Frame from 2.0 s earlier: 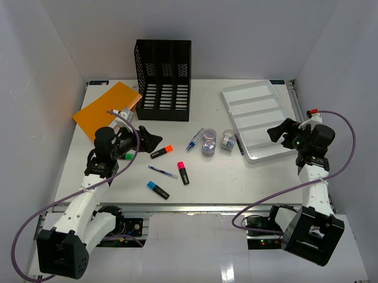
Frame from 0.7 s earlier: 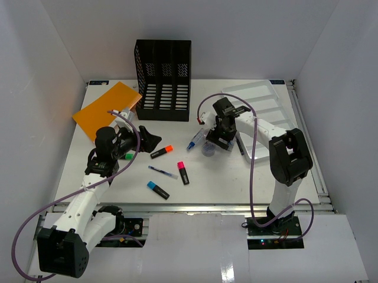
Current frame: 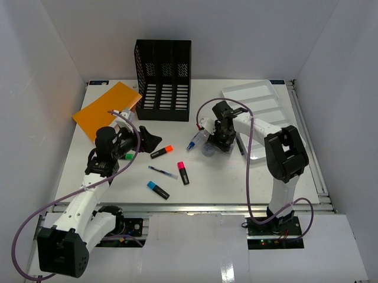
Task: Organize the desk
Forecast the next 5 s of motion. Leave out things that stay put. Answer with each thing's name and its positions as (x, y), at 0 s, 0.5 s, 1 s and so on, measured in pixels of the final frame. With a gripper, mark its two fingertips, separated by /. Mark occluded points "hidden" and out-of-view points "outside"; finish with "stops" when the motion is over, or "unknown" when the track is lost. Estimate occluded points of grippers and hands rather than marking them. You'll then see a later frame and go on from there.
labelled clear jar of paper clips: (228, 146) hidden (275, 147) (277, 147) (276, 147) (275, 147) hidden hidden hidden hidden hidden
clear jar of paper clips: (209, 148) (209, 148) (209, 148) (209, 148) (209, 148) (209, 148) (209, 148) (209, 148) (209, 148) (208, 149) (222, 141)
robot's left gripper: (147, 134)/(161, 138) (153, 135)/(165, 141) stops
robot's right gripper: (223, 151)/(227, 141) (233, 140)/(238, 131) (265, 146)/(275, 142) (272, 146)/(283, 143) (262, 137)/(276, 130) (215, 154)/(217, 138) (203, 154)/(212, 142) (204, 155)/(216, 143) (202, 154)/(214, 143) (203, 153)/(211, 145) (219, 139)/(227, 131)

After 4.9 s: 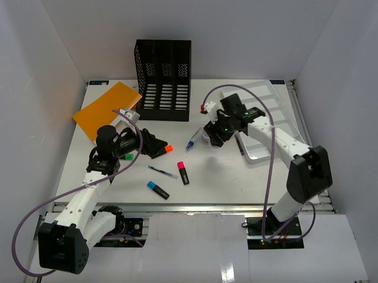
labelled clear jar of paper clips: hidden (275, 147) (276, 147) (281, 146) (287, 144) stops
clear jar of paper clips: (217, 140) (253, 145) (264, 148) (269, 148) (274, 147) stops
short clear jar of paper clips: (209, 135) (209, 135) (209, 135) (209, 135) (209, 135) (209, 135) (209, 135) (212, 139) (211, 138) (213, 139) (239, 134)
robot's left gripper: (156, 136)/(167, 143) (156, 136)/(167, 143) (155, 135)/(167, 143) (156, 136)/(167, 143) (156, 136)/(167, 143) (159, 137)/(170, 143) (198, 128)/(211, 132) (205, 130)/(219, 136) (205, 133)/(217, 139) (209, 136)/(220, 141) (233, 130)/(244, 132)
robot's right gripper: (212, 144)/(219, 135) (249, 147)/(258, 142) (259, 149)/(269, 144) (268, 148)/(279, 142) (265, 146)/(282, 138) (228, 136)/(238, 125) (245, 136)/(253, 128) (249, 136)/(257, 128) (250, 136)/(257, 128) (251, 136)/(259, 127) (258, 134)/(267, 126)

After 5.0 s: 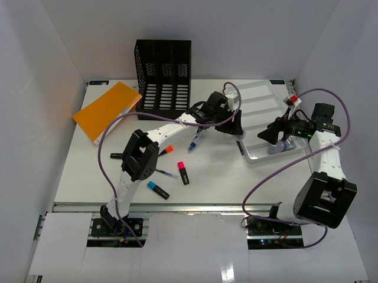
short clear jar of paper clips: (239, 134) (256, 139) (258, 148) (259, 146) (259, 148) (257, 151) stops
robot's left gripper: (232, 130)/(242, 133) (252, 134)/(261, 136) (252, 145)/(262, 147) (253, 143)/(263, 145) (253, 145)/(263, 147) (252, 144)/(263, 146) (252, 144)/(263, 147) (231, 144)/(243, 148) (178, 133)/(190, 138) (145, 137)/(161, 143) (143, 136)/(159, 142)
robot's right gripper: (258, 134)/(267, 126) (260, 133)/(270, 126) (261, 133)/(271, 126) (261, 133)/(271, 126) (262, 133)/(271, 126) (262, 133)/(271, 126) (262, 133)/(272, 126) (263, 133)/(273, 126) (237, 145)/(246, 134) (220, 151)/(232, 137) (227, 149)/(237, 140)

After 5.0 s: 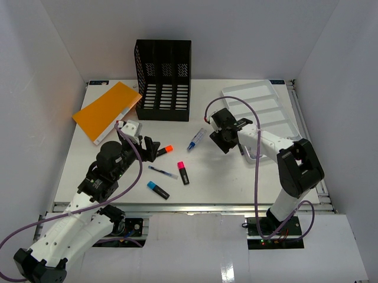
dark pen: (239, 144) (239, 144) (239, 144) (239, 144) (238, 145) (237, 146) (237, 146) (236, 146) (233, 146) (232, 145) (230, 144)
robot's right gripper: (227, 149)/(236, 140) (228, 151)/(237, 144) (232, 151)/(241, 145) (232, 152)/(241, 146) (230, 151)/(240, 146) (229, 151)/(238, 147) (232, 150)/(241, 146) (232, 153)/(240, 149) (232, 152)/(237, 151) (235, 151)/(237, 151) (232, 149)/(233, 148)

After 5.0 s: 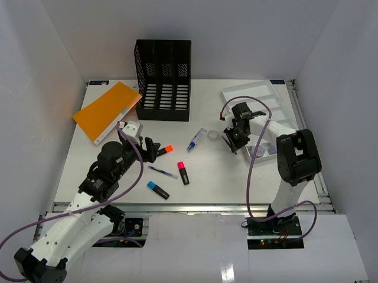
dark pen: (229, 145) (235, 131) hidden (266, 136) (264, 138) (261, 139) (260, 140) hidden hidden hidden hidden
robot's left gripper: (143, 137)/(159, 143) (143, 137)/(159, 143) (143, 137)/(159, 143) (143, 137)/(159, 143) (143, 137)/(160, 143) (143, 137)/(160, 143) (152, 147)/(166, 149) (154, 173)/(164, 166) (155, 177)/(165, 170) (157, 175)/(165, 170) (158, 171)/(160, 171)
robot's right gripper: (233, 151)/(234, 151) (241, 138)/(242, 137) (269, 132)/(270, 131) (275, 137)/(276, 136) (272, 133)/(272, 132) (271, 137)/(272, 128) (247, 127)/(253, 118) (233, 149)/(237, 142) (237, 145)/(242, 137) (240, 143)/(244, 135) (241, 143)/(246, 134)

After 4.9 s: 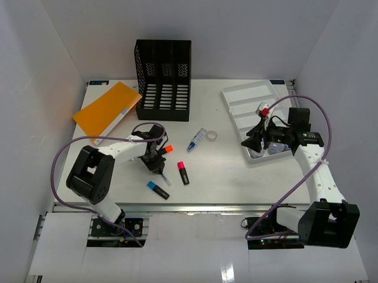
blue pen with clear cap: (161, 173) (162, 153) (174, 144) (183, 138) (188, 136) (190, 135) (190, 133) (204, 131) (238, 133) (260, 136) hidden
robot's left gripper: (159, 172)/(160, 171) (159, 155)/(160, 154) (174, 146)/(175, 146) (184, 135)/(184, 135) (188, 133)/(189, 133) (190, 134)/(190, 134) (191, 131)/(192, 131) (188, 132)/(193, 131) (167, 136)/(178, 139) (157, 164)/(169, 164) (156, 173)/(167, 169)
robot's right gripper: (241, 143)/(246, 134) (237, 156)/(240, 143) (218, 175)/(215, 161) (201, 151)/(203, 140) (192, 140)/(197, 136) (189, 143)/(193, 138) (187, 143)/(189, 141) (192, 143)/(193, 141) (242, 138)/(243, 136) (267, 129)/(267, 127) (270, 131)/(269, 128)

